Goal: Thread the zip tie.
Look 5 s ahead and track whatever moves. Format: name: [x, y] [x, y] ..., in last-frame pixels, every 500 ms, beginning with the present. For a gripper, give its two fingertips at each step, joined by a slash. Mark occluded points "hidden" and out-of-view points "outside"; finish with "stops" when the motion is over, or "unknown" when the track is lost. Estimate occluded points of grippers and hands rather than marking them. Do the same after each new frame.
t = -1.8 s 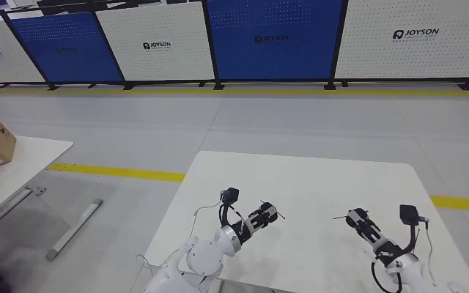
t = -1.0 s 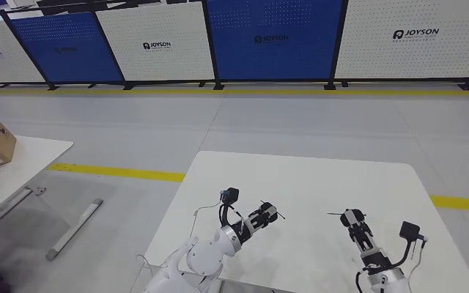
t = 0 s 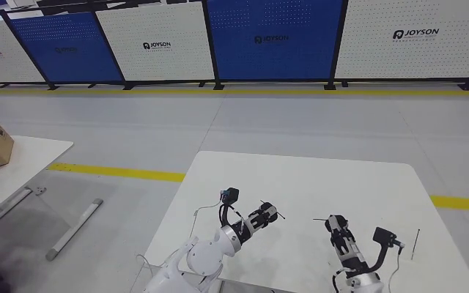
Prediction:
black zip tie: [331, 220] [333, 218] [335, 217] [334, 218] [332, 218] [332, 216] [330, 215] [325, 217] [320, 220] [315, 223] [311, 223]
cardboard box: [3, 146] [2, 150] [2, 153] [2, 155] [2, 155] [3, 156] [3, 158] [4, 159] [5, 157] [5, 155] [6, 153]
robot's right gripper: [330, 214]/[330, 214] [325, 213]/[325, 213] [335, 212]/[335, 212] [334, 212]/[334, 213] [334, 212]/[334, 213] [333, 210]/[333, 210] [333, 210]/[333, 210] [324, 214]/[324, 214] [324, 217]/[324, 217] [311, 222]/[311, 222] [310, 217]/[310, 217]

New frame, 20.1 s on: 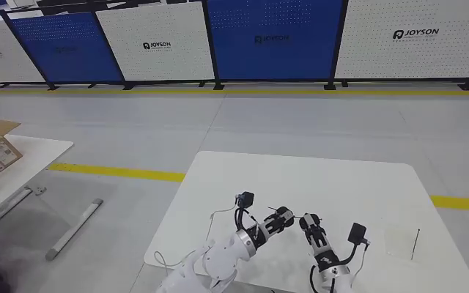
black zip tie: [282, 212] [283, 210] [287, 209] [281, 209] [282, 209] [277, 204] [271, 200] [270, 198] [270, 198] [266, 195] [265, 197]
black zip tie: [304, 218] [303, 218] [304, 218] [303, 218] [303, 218] [299, 210] [295, 202] [295, 200] [295, 199] [290, 195] [289, 196]
robot's left gripper: [294, 210]/[294, 210] [292, 209]/[293, 209] [280, 209]/[293, 204] [286, 206]/[287, 206] [288, 207]/[290, 206] [289, 208]/[289, 207] [278, 195]/[279, 195] [277, 195]/[277, 195] [275, 193]/[275, 193] [270, 190]/[270, 190] [269, 192]/[269, 192]
robot's right gripper: [304, 213]/[305, 213] [302, 212]/[302, 213] [304, 213]/[304, 213] [304, 213]/[304, 213] [304, 213]/[304, 213] [304, 213]/[304, 213] [303, 206]/[305, 221] [308, 206]/[307, 223] [305, 206]/[311, 221] [303, 211]/[318, 221] [302, 213]/[328, 218]

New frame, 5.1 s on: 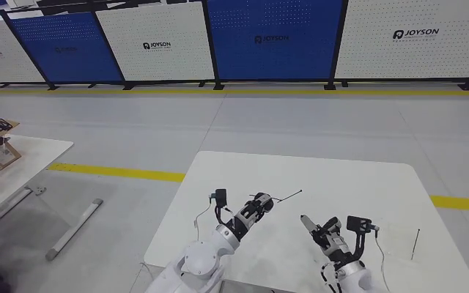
black zip tie: [265, 197] [266, 197] [274, 201] [277, 203] [280, 204] [282, 204] stops
black zip tie: [289, 196] [290, 196] [299, 201] [304, 205] [306, 206] [308, 206] [309, 208] stops
robot's left gripper: [270, 192]/[270, 192] [271, 192]/[271, 192] [277, 195]/[277, 195] [284, 199]/[284, 199] [285, 199]/[285, 199] [288, 199]/[288, 199] stops
robot's right gripper: [301, 216]/[328, 220] [304, 214]/[331, 219] [289, 217]/[323, 219] [279, 220]/[314, 218] [281, 217]/[314, 216] [281, 213]/[295, 211] [287, 212]/[298, 211] [287, 212]/[297, 210] [292, 210]/[297, 209] stops

